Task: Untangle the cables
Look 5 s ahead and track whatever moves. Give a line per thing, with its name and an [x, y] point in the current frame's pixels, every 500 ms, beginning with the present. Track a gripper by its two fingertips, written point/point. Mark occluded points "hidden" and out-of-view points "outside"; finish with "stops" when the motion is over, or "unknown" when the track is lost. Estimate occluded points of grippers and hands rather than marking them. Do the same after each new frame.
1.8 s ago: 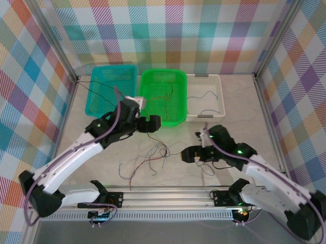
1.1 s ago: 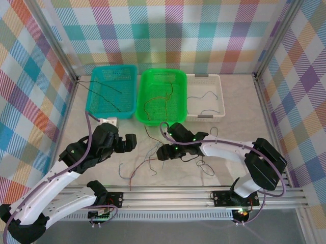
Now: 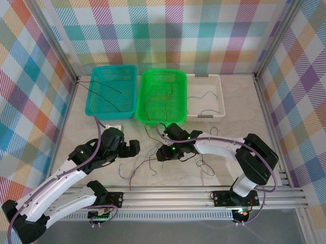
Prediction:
light blue cable: [146, 159] [144, 153] [142, 147] [145, 142] [148, 137] [151, 131] [152, 129] [151, 131] [151, 135] [150, 140] [149, 138]
red cable: [150, 157] [149, 155] [149, 154] [154, 150] [160, 146] [165, 142] [165, 142] [165, 142] [164, 142] [161, 142] [158, 142]
thin black cable: [170, 154] [170, 152] [170, 151] [171, 150] [173, 148] stops
robot's left gripper: [117, 146]/[136, 145] [121, 148]/[139, 146] [131, 149]/[147, 147] [140, 144]/[155, 142] [144, 135]/[159, 134] [151, 127]/[163, 128] [139, 128]/[154, 131] [135, 126]/[152, 130] [142, 126]/[149, 127] [144, 125]/[144, 125] [143, 109]/[143, 109]
robot's right gripper: [158, 159]/[166, 157] [160, 144]/[161, 144] [158, 118]/[159, 118] [154, 99]/[154, 99] [154, 106]/[154, 106] [148, 117]/[149, 117] [151, 115]/[152, 115] [149, 123]/[150, 123] [147, 126]/[147, 126] [162, 120]/[162, 120] [167, 135]/[175, 134]

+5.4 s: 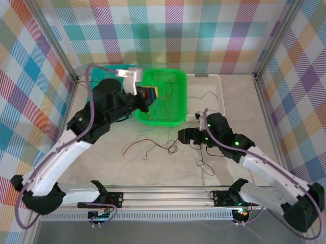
light blue cable: [154, 116] [188, 96] [198, 101] [206, 104] [205, 95] [201, 85] [203, 97] stops
robot's left gripper: [157, 89]/[157, 89] [195, 69]/[195, 69] [215, 72]/[215, 72] [211, 85]/[211, 85] [211, 70]/[211, 70] [211, 56]/[211, 56] [208, 73]/[208, 73] [204, 84]/[210, 86] [189, 79]/[204, 83] [153, 82]/[173, 85] [119, 115]/[140, 118]
robot's right gripper: [179, 133]/[192, 132] [209, 133]/[227, 133] [216, 140]/[234, 139] [214, 143]/[232, 141] [214, 144]/[232, 141] [214, 144]/[231, 141] [212, 144]/[230, 141] [210, 144]/[229, 141] [199, 147]/[218, 145] [188, 150]/[206, 150] [179, 145]/[194, 146]

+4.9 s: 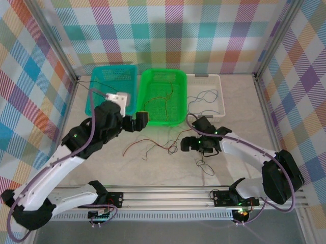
red cable: [158, 142] [158, 142] [157, 142] [156, 142] [153, 142] [157, 139] [158, 144] [159, 146] [163, 147] stops
thin black cable: [174, 147] [174, 147] [173, 147] [171, 146] [167, 147] [164, 146] [163, 150] [163, 152] [164, 154] [164, 155] [164, 157]
thin black cable: [206, 154] [206, 154] [206, 154] [206, 154] [205, 155] [199, 160] [196, 162] [196, 162] [193, 163] stops
robot's left gripper: [124, 110]/[145, 113] [115, 119]/[136, 122] [115, 119]/[137, 122] [116, 119]/[137, 122] [117, 120]/[138, 123] [133, 125]/[152, 129] [147, 138]/[162, 138] [161, 143]/[169, 143] [160, 147]/[165, 147] [161, 148]/[162, 148] [158, 143]/[164, 142]
robot's right gripper: [184, 147]/[200, 148] [169, 145]/[180, 145] [170, 142]/[175, 142] [170, 140]/[172, 141] [169, 142]/[170, 142] [170, 136]/[170, 136] [171, 141]/[171, 140] [170, 141]/[170, 141] [171, 140]/[171, 140] [173, 141]/[173, 141] [173, 143]/[173, 143]

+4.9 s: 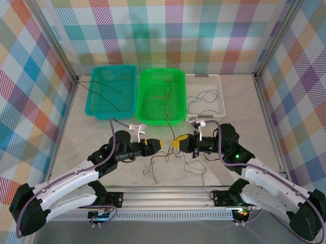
red cable: [165, 148] [164, 150] [162, 148] [162, 151] [159, 159] [157, 162] [157, 163] [159, 160] [160, 158] [160, 158] [170, 154]
thin black cable: [164, 157] [164, 157] [164, 157] [165, 157] [163, 157] [162, 157] [162, 157] [162, 158] [162, 159] [162, 157] [153, 148]
robot's left gripper: [157, 143]/[163, 143] [161, 144]/[165, 145] [166, 149]/[168, 150] [168, 152]/[169, 153] [166, 150]/[166, 150] [166, 150]/[166, 150] [165, 152]/[165, 152] [165, 152]/[166, 152] [161, 150]/[165, 153] [164, 149]/[166, 150] [151, 138]/[151, 138]
robot's right gripper: [173, 142]/[173, 142] [172, 143]/[172, 142] [169, 142]/[169, 142] [169, 141]/[169, 141] [168, 142]/[169, 140] [167, 143]/[168, 141] [164, 147]/[165, 145] [164, 146]/[164, 145] [166, 144]/[166, 144] [166, 145]/[166, 145] [174, 143]/[174, 143]

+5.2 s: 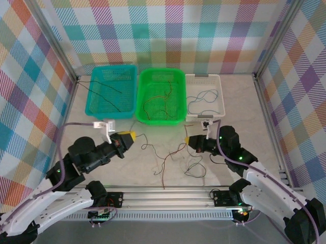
red cable: [176, 151] [187, 152] [188, 150] [192, 143] [191, 141] [190, 127] [183, 105] [175, 86] [165, 90] [158, 99] [157, 105]
thin black cable: [147, 142] [112, 120] [115, 82] [112, 76] [105, 79] [112, 95] [118, 102] stops
robot's left gripper: [135, 132]/[135, 132] [109, 105]/[109, 105] [103, 68]/[103, 68] [97, 44]/[98, 44] [100, 52]/[100, 52] [109, 75]/[109, 74] [114, 86]/[116, 84] [107, 87]/[117, 79] [99, 104]/[114, 93] [97, 110]/[112, 100] [97, 110]/[112, 99]
robot's right gripper: [186, 139]/[186, 139] [206, 139]/[206, 140] [206, 138]/[206, 138] [207, 131]/[207, 131] [203, 132]/[204, 132] [205, 112]/[205, 112] [196, 88]/[196, 88] [184, 69]/[184, 69] [165, 71]/[165, 71] [160, 97]/[160, 97] [157, 100]/[162, 101]

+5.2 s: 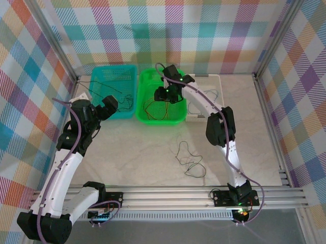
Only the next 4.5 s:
thin black cable: [190, 161] [190, 161] [190, 161] [190, 161] [190, 162] [181, 158] [162, 136] [146, 120] [139, 127] [138, 131]
robot's left gripper: [97, 110]/[112, 99] [100, 110]/[115, 100] [105, 109]/[123, 101] [97, 120]/[116, 113] [97, 123]/[116, 116] [96, 123]/[115, 116] [95, 123]/[114, 116] [101, 122]/[118, 117] [122, 127]/[129, 120] [130, 128]/[129, 119]
robot's right gripper: [156, 99]/[164, 100] [175, 109]/[187, 109] [190, 158]/[203, 157] [186, 163]/[199, 162] [193, 162]/[198, 162] [179, 153]/[179, 153] [166, 134]/[167, 134] [144, 103]/[144, 103] [135, 109]/[136, 109] [131, 111]/[131, 111]

